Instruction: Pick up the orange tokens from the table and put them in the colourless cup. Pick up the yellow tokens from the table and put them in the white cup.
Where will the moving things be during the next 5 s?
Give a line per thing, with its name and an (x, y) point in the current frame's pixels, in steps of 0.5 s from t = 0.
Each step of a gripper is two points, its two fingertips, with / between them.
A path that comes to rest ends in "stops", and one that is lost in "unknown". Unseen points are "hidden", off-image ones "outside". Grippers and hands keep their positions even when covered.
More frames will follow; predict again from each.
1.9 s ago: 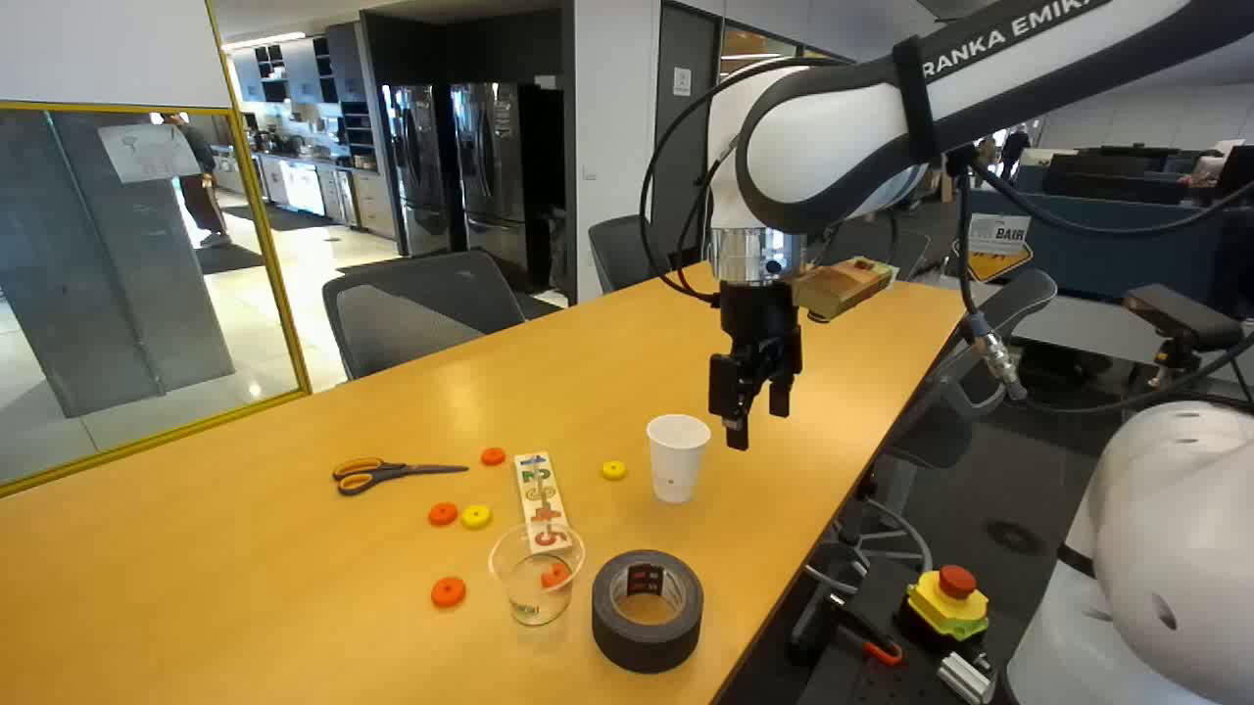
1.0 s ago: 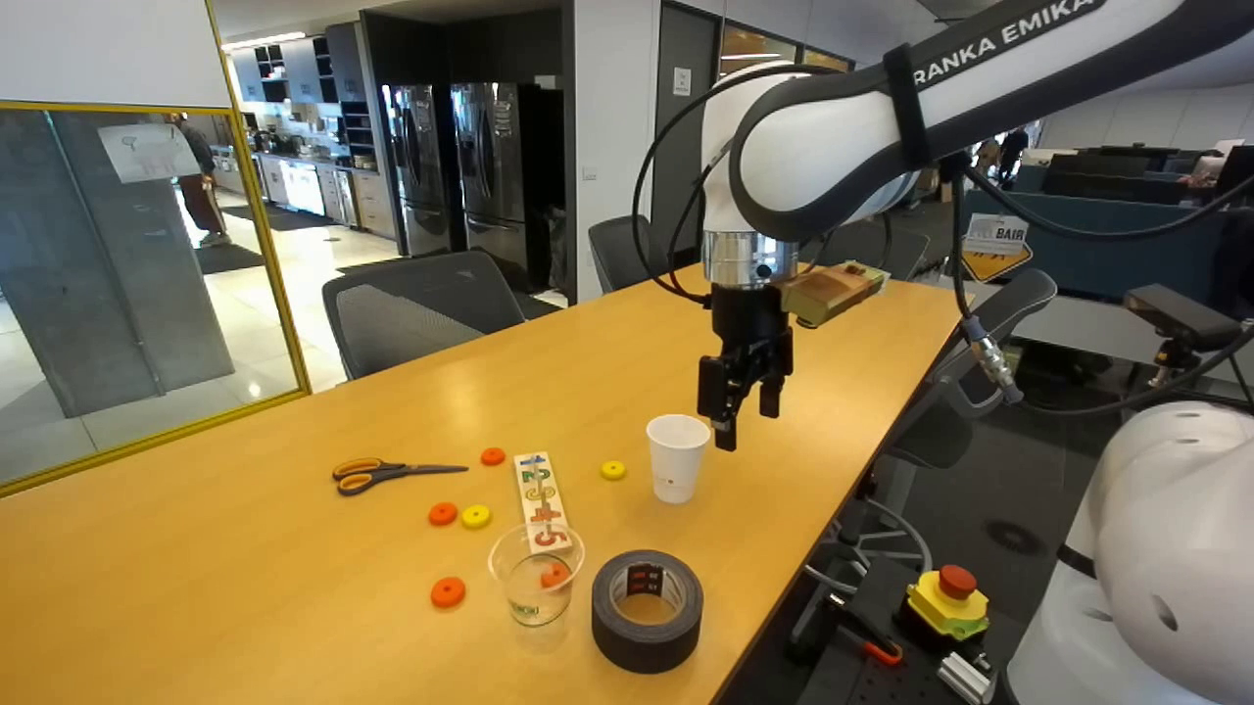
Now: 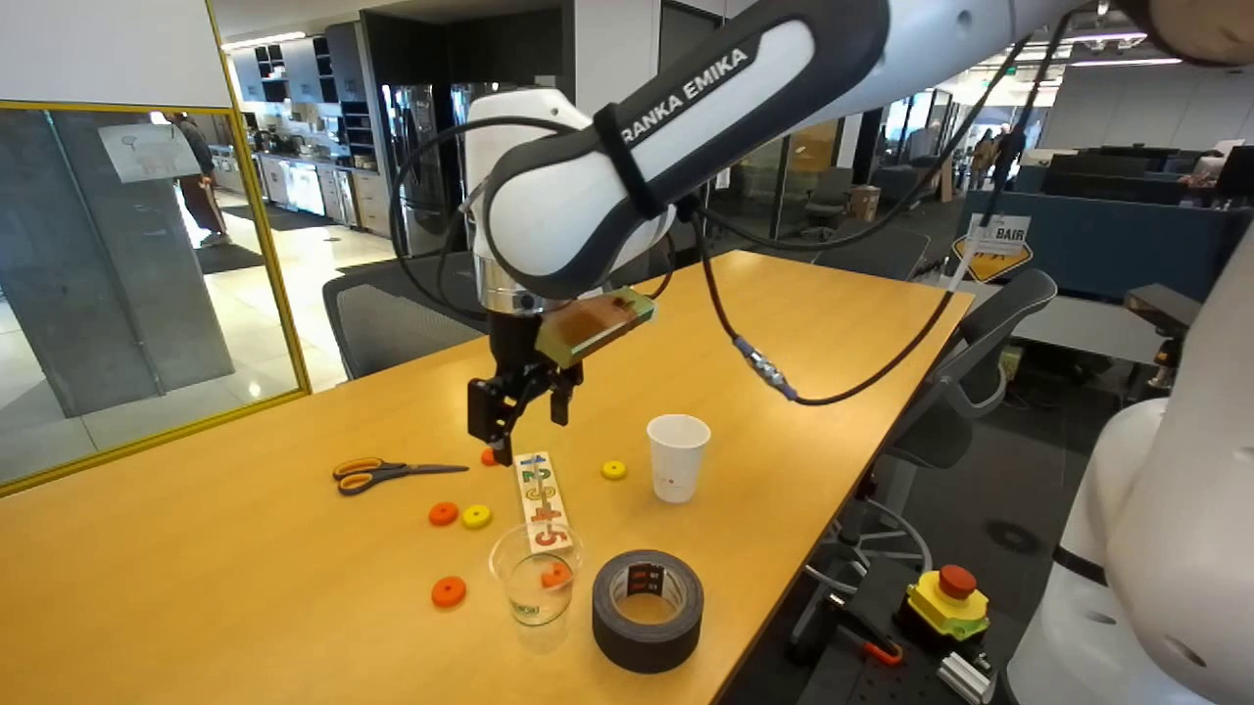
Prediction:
orange ring token: (443, 513) (443, 513) (443, 513) (443, 513) (443, 513) (445, 512) (449, 508) (448, 463) (492, 415) (546, 433) (560, 474)
gripper: (558, 422)/(507, 459) (490, 450)/(446, 490) (465, 478)/(426, 517) (456, 483)/(421, 523) (460, 483)/(426, 523) (462, 490)/(432, 525) (460, 501)/(445, 519) (456, 465)/(440, 482) (499, 397)/(482, 413) (564, 421)/(550, 436) (580, 489)/(566, 507)

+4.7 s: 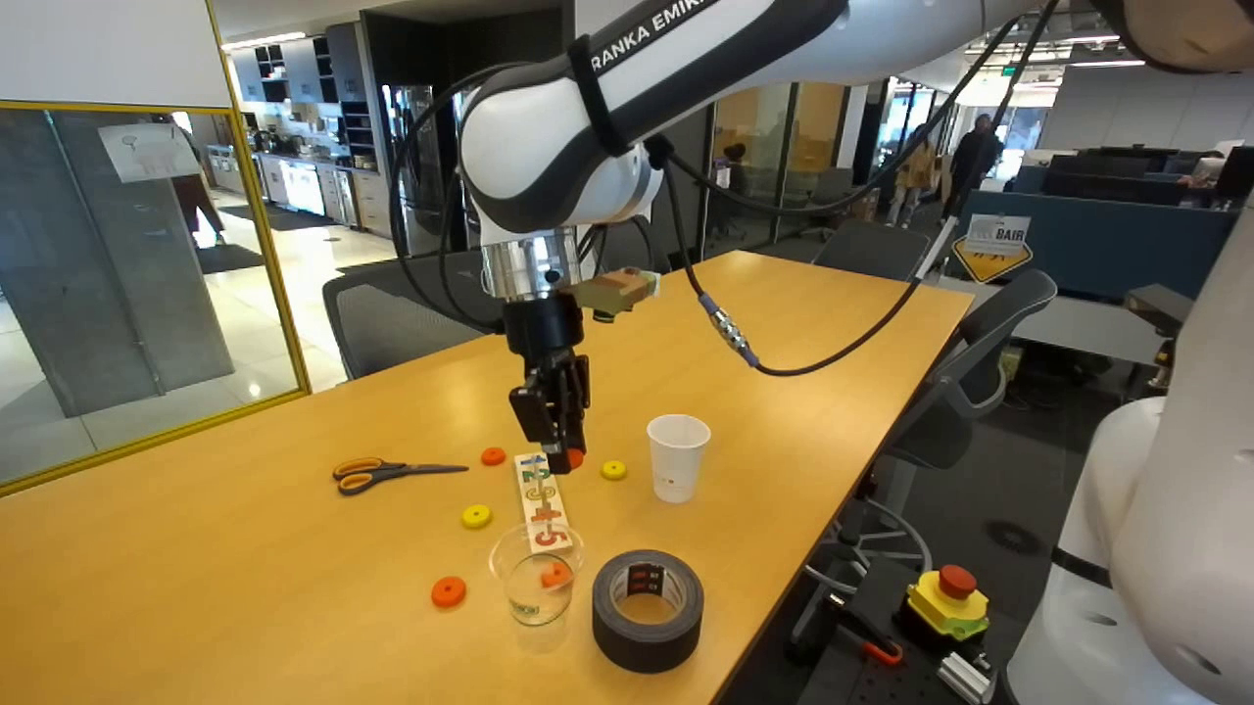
orange ring token: (566, 458) (555, 488) (544, 517) (536, 551) (539, 604) (541, 625) stops
gripper: (577, 453)/(564, 469) (570, 509)/(557, 529) (550, 530)/(536, 551) (541, 528)/(521, 554) (543, 489)/(505, 534) (514, 477)/(474, 529) (492, 529)/(439, 587) (477, 550)/(420, 610) (476, 559)/(420, 615) (475, 557)/(419, 611) (463, 577)/(431, 607)

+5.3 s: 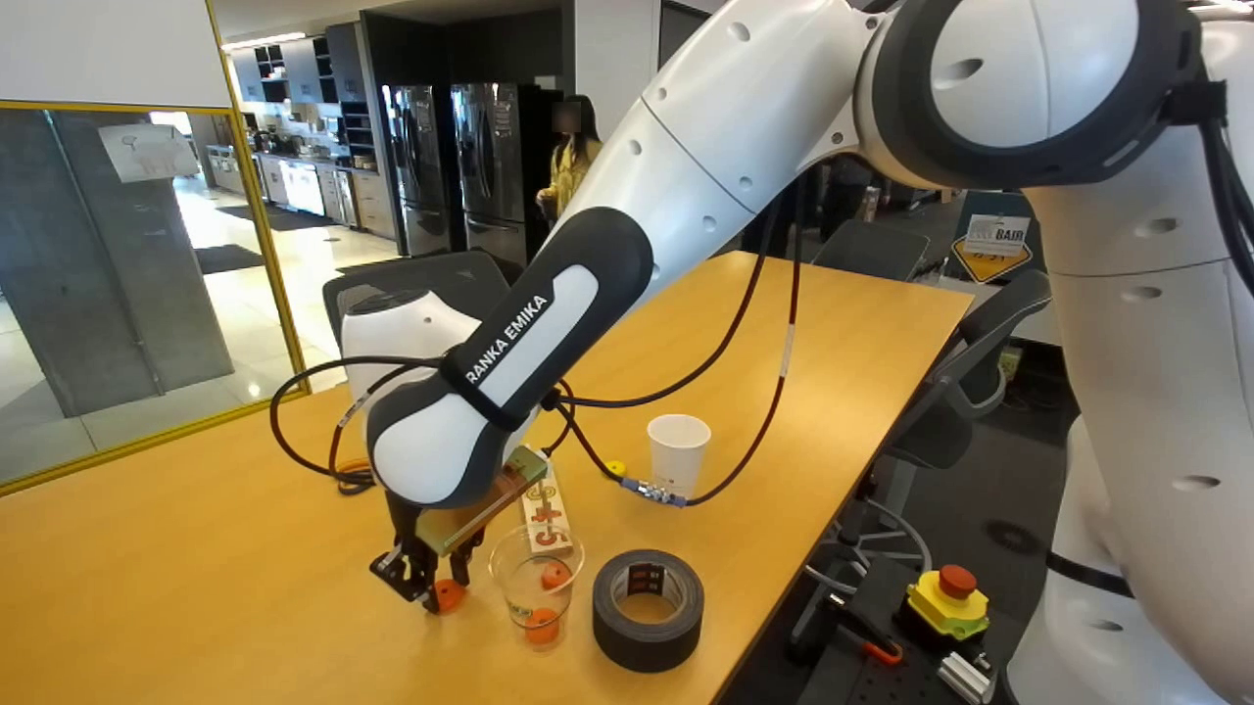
orange ring token: (447, 593) (467, 533) (487, 473) (508, 433) (529, 475) (546, 512) (542, 527) (538, 541) (533, 594) (531, 627) (531, 627)
gripper: (459, 581)/(433, 605) (444, 551)/(417, 573) (469, 436)/(443, 454) (527, 418)/(506, 435) (557, 465)/(538, 483) (559, 506)/(542, 524) (564, 525)/(546, 543) (550, 534)/(530, 553) (555, 512)/(512, 549) (549, 445)/(494, 479) (574, 426)/(512, 453)

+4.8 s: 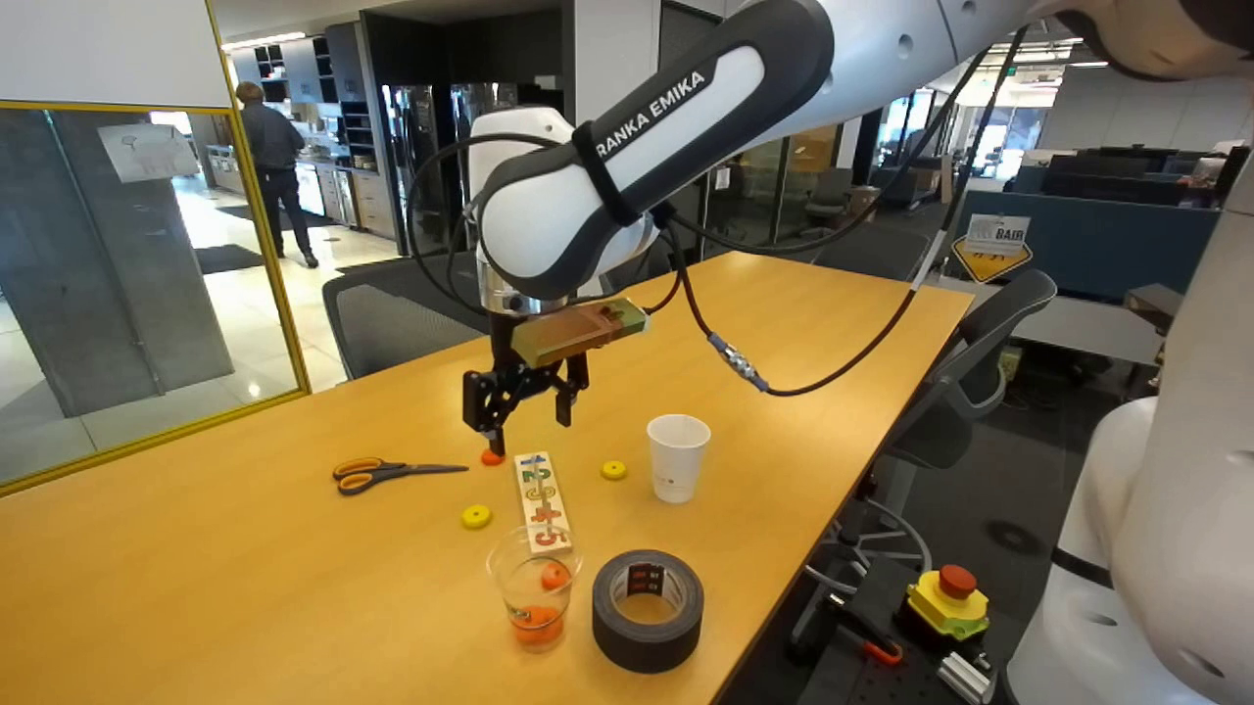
orange ring token: (541, 625) (541, 625) (541, 625) (541, 625) (548, 634) (554, 643) (562, 654) stops
orange ring token: (531, 627) (531, 627) (531, 627) (531, 627) (537, 635) (543, 644) (554, 652) stops
clear plastic cup: (535, 586) (535, 586) (535, 586) (535, 586) (538, 593) (540, 601) (559, 615) (570, 625) stops
gripper: (562, 423)/(502, 451) (599, 443)/(534, 466) (611, 481)/(539, 499) (609, 510)/(535, 524) (608, 521)/(537, 539) (598, 534)/(528, 553) (591, 545)/(522, 566) (588, 542)/(519, 564) (592, 546)/(523, 569) (595, 564)/(526, 590) (592, 578)/(524, 606)

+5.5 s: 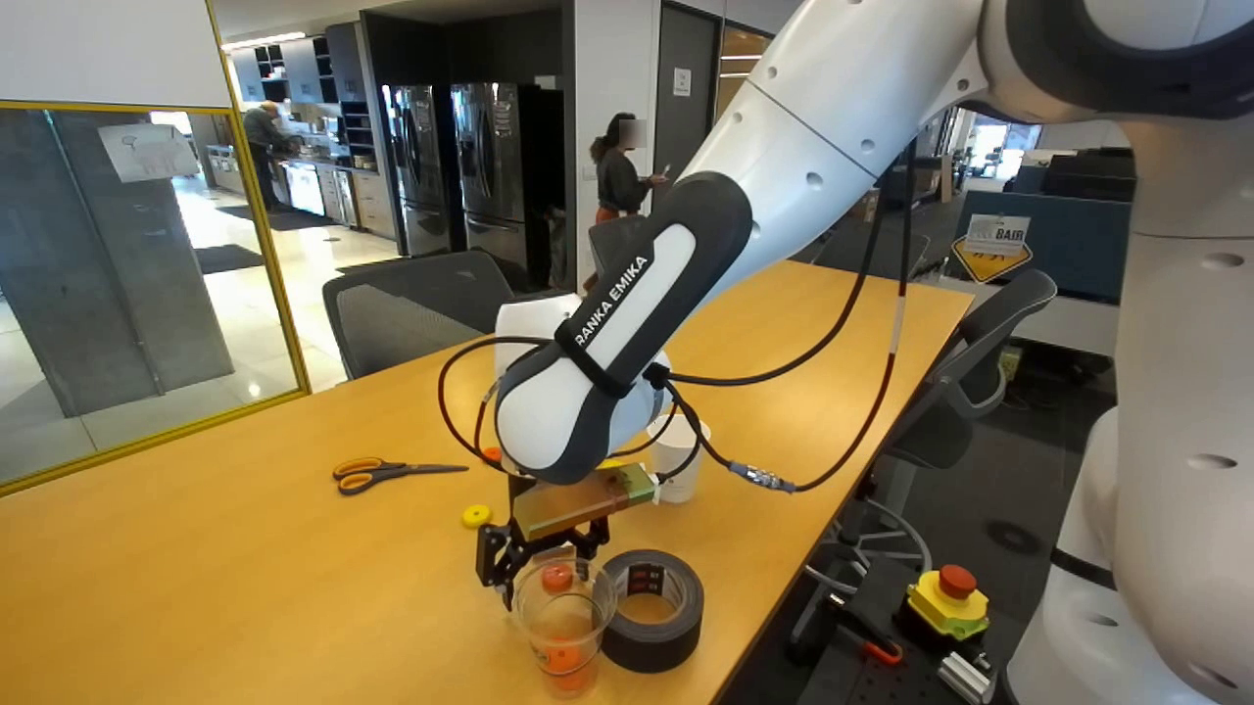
orange ring token: (556, 576) (556, 576) (556, 576) (552, 577) (553, 535) (564, 505) (587, 531) (592, 569) (575, 592) (568, 650) (567, 675)
gripper: (580, 576)/(512, 604) (584, 565)/(520, 595) (582, 567)/(528, 593) (565, 571)/(537, 585) (560, 535)/(532, 550) (577, 488)/(548, 506) (602, 519)/(573, 541) (608, 556)/(581, 580) (586, 580)/(558, 608) (588, 568)/(543, 610) (584, 507)/(525, 561)

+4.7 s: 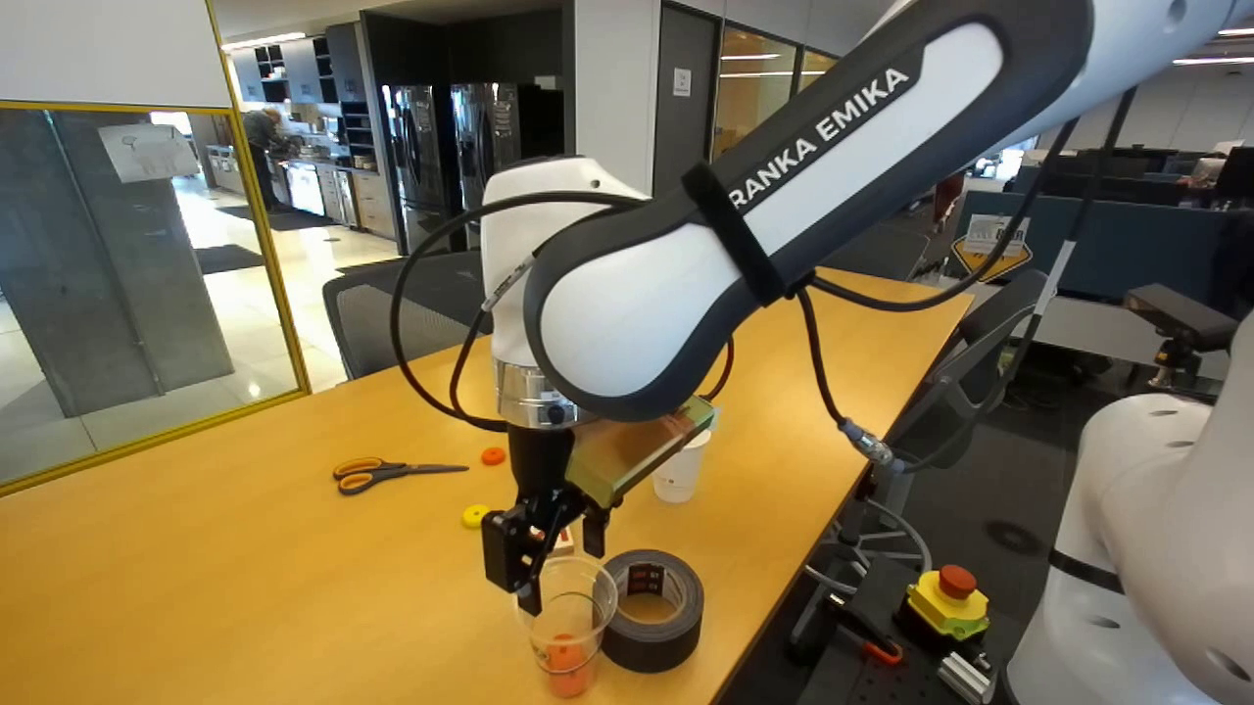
yellow ring token: (476, 515) (476, 515) (476, 515) (476, 515) (476, 515) (476, 515) (478, 513) (479, 510) (480, 498) (505, 439) (564, 392)
gripper: (590, 553)/(534, 604) (568, 487)/(513, 540) (494, 499)/(456, 553) (467, 512)/(444, 560) (465, 504)/(446, 547) (474, 486)/(458, 527) (486, 492)/(470, 532) (488, 499)/(475, 529) (487, 499)/(479, 516) (501, 431)/(489, 446) (582, 375)/(566, 388)

